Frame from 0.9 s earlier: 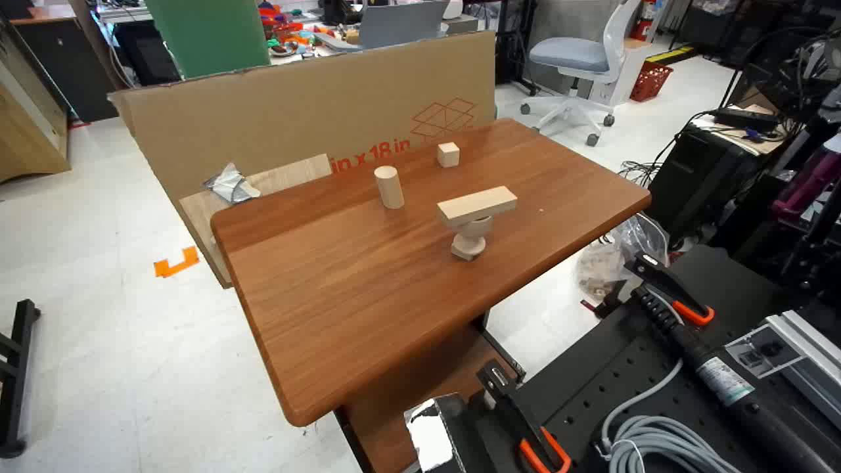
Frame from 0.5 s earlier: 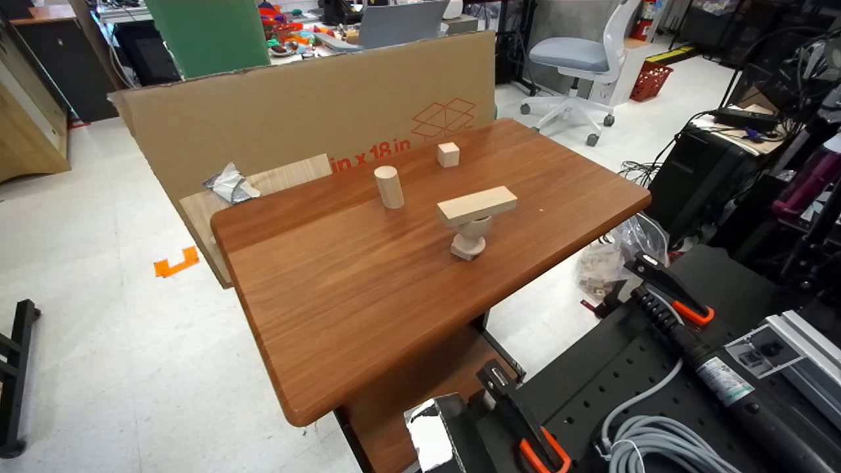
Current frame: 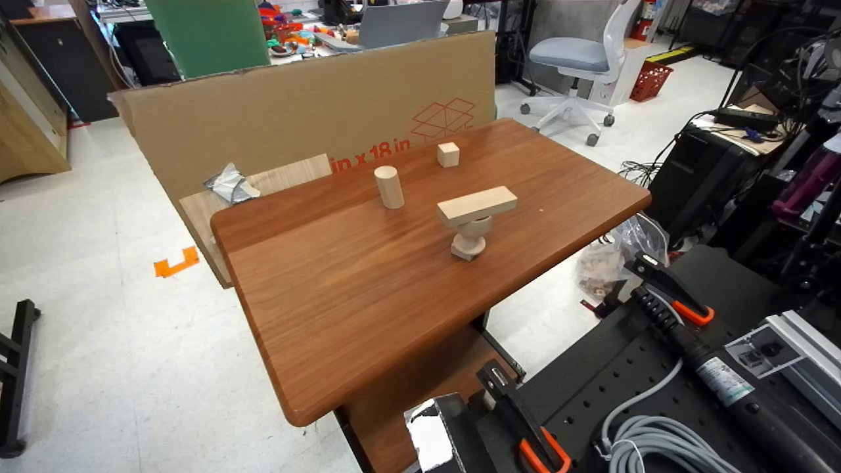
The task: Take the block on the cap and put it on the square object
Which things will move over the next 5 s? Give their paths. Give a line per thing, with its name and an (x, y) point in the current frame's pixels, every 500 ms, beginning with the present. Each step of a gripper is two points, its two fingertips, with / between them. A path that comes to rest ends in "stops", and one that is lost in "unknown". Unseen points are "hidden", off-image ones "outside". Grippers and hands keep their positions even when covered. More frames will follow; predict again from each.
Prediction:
long flat wooden block: (477, 206) (477, 206) (477, 206) (477, 206) (477, 206) (477, 206) (477, 206) (477, 206) (476, 204) (477, 202) (468, 185)
gripper: outside outside (582, 65)/(592, 112) (537, 122)/(546, 172) (516, 135)/(532, 181) (501, 157)/(530, 202) (492, 171)/(527, 213) (480, 177)/(515, 217) (482, 197)/(502, 219) (486, 197)/(500, 211) (479, 185)/(492, 199)

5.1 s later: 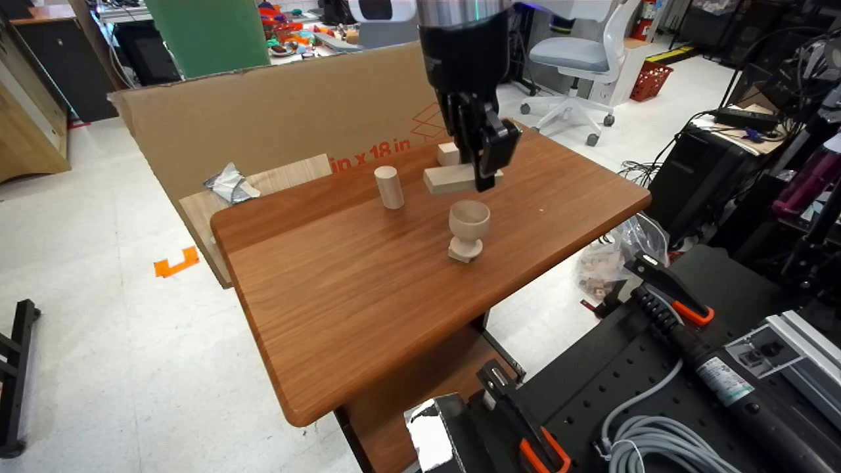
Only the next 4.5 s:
long flat wooden block: (463, 177) (461, 124) (484, 100) (480, 114) (476, 127) (460, 134) (452, 145) stops
gripper: (472, 172)/(485, 186) (472, 121)/(481, 135) (493, 101)/(499, 114) (489, 115)/(494, 127) (485, 125)/(490, 135) (467, 129)/(473, 139) (462, 140)/(468, 149) (457, 131)/(469, 151) (445, 87)/(449, 114) (486, 18)/(465, 36)

